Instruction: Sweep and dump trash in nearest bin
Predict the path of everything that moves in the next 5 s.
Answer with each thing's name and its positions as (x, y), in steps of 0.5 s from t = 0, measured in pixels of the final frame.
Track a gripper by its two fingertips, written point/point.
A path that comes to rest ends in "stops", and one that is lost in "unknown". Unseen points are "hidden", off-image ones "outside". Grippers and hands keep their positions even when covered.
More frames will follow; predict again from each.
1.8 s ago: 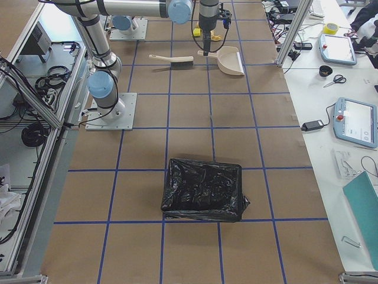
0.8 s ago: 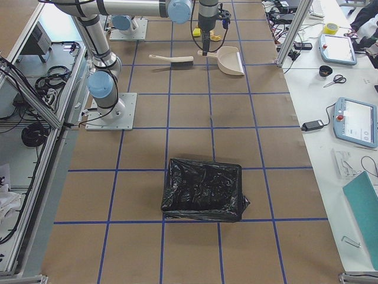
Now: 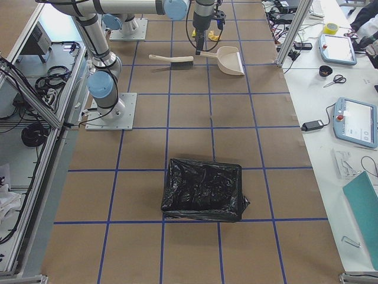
beige dustpan: (227, 60) (227, 60) (227, 60) (227, 61) (227, 62) (227, 63) (227, 63) (227, 63) (227, 64) (235, 49) (243, 34)
robot's left gripper: (206, 24)/(206, 32) (204, 42)/(204, 51) (204, 51)/(203, 59) (202, 56)/(201, 61) (202, 57)/(201, 60) (202, 57)/(202, 59) (202, 56)/(202, 61) (202, 55)/(202, 62) (201, 58)/(201, 61) (204, 55)/(204, 57) (217, 33)/(218, 36)
robot's right gripper: (196, 42)/(196, 55) (182, 48)/(180, 59) (170, 57)/(168, 68) (160, 61)/(159, 72) (155, 54)/(156, 64) (156, 50)/(156, 59) (155, 52)/(156, 60) (154, 55)/(155, 62) (154, 56)/(155, 62) (156, 56)/(156, 62) (157, 57)/(157, 62)

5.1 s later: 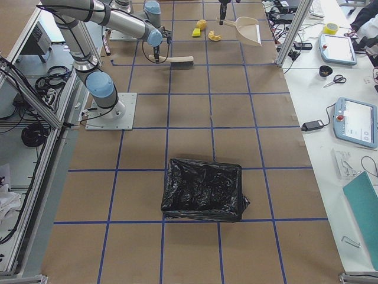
beige dustpan: (246, 30) (240, 10) (223, 6) (208, 4) (205, 7) (203, 9) stops
hand brush with black bristles: (175, 60) (175, 60) (178, 58) (181, 54) (185, 49) (188, 44) (191, 40) (187, 37) (184, 34) (185, 31) (187, 29)
robot's left gripper: (220, 24)/(220, 27) outside/(214, 1) outside outside outside outside stops
robot's right gripper: (157, 57)/(157, 62) (157, 59)/(157, 62) (158, 59)/(158, 61) (164, 54)/(164, 57) (170, 51)/(169, 54) (176, 41)/(174, 43) (176, 31)/(174, 33) (173, 27)/(171, 29) (172, 24)/(170, 26) (170, 25)/(168, 26) (174, 22)/(172, 24)

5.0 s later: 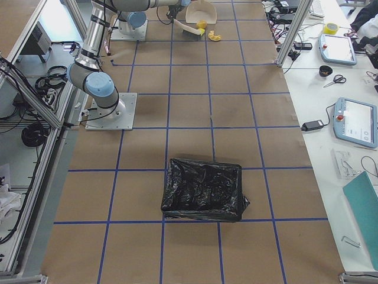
hand brush with black bristles: (187, 29) (189, 21) (191, 15) (197, 17) (206, 26) (209, 31) (207, 30) (201, 21) (195, 12) (195, 15) (196, 19)
yellow sponge: (200, 31) (205, 22) hidden hidden (204, 13) (204, 13) (204, 13) hidden hidden hidden hidden
round yellow-orange bun: (201, 24) (200, 17) hidden hidden (197, 9) hidden hidden hidden hidden hidden hidden
orange croissant: (214, 37) (214, 37) (214, 37) (214, 37) (214, 37) hidden hidden hidden (201, 25) (201, 22) (201, 20)
robot's right gripper: (174, 22)/(172, 24) (175, 18)/(174, 21) (174, 15)/(175, 18) (180, 11)/(180, 14) (190, 17)/(188, 20) (195, 24)/(193, 27) (192, 24)/(191, 27) (180, 14)/(181, 17) (178, 10)/(178, 13) (182, 18)/(182, 21) (183, 21)/(182, 23)

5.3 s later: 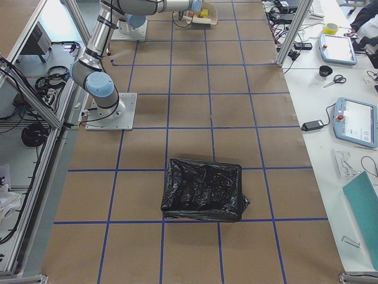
beige dustpan: (201, 11) (201, 11) (201, 11) (202, 10) (203, 9) (205, 8) (205, 5) (204, 1) hidden hidden hidden
hand brush with black bristles: (196, 21) (199, 19) (212, 27) (213, 35) (202, 43) (191, 51) (185, 56) (182, 59) stops
yellow sponge: (204, 13) (205, 11) (205, 11) (205, 10) (207, 8) (208, 6) hidden hidden hidden hidden hidden
robot's right gripper: (180, 17)/(180, 20) (178, 13)/(177, 16) (190, 18)/(189, 21) (207, 33)/(206, 36) (195, 50)/(194, 53) (174, 52)/(174, 55) (165, 54)/(166, 57) (164, 56)/(164, 59) stops

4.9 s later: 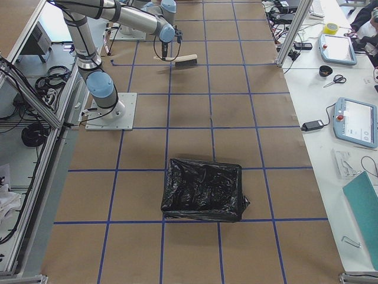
beige dustpan: hidden hidden hidden hidden hidden hidden hidden hidden hidden (229, 1) (236, 4)
robot's right gripper: (163, 55)/(163, 61) (174, 50)/(174, 56) (185, 39)/(186, 48) (191, 35)/(191, 45) stops

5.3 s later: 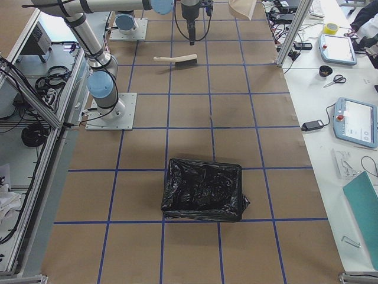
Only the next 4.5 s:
beige dustpan: (242, 6) (241, 20) (240, 33) (239, 47) (236, 54) (234, 59) (232, 59) (231, 60) (229, 61) (228, 62)
robot's left gripper: outside (214, 11)/(213, 13) (214, 25)/(214, 27) (212, 39)/(212, 41) (212, 46)/(211, 49) (208, 50)/(208, 53) (207, 50)/(206, 53) (206, 50)/(206, 53) stops

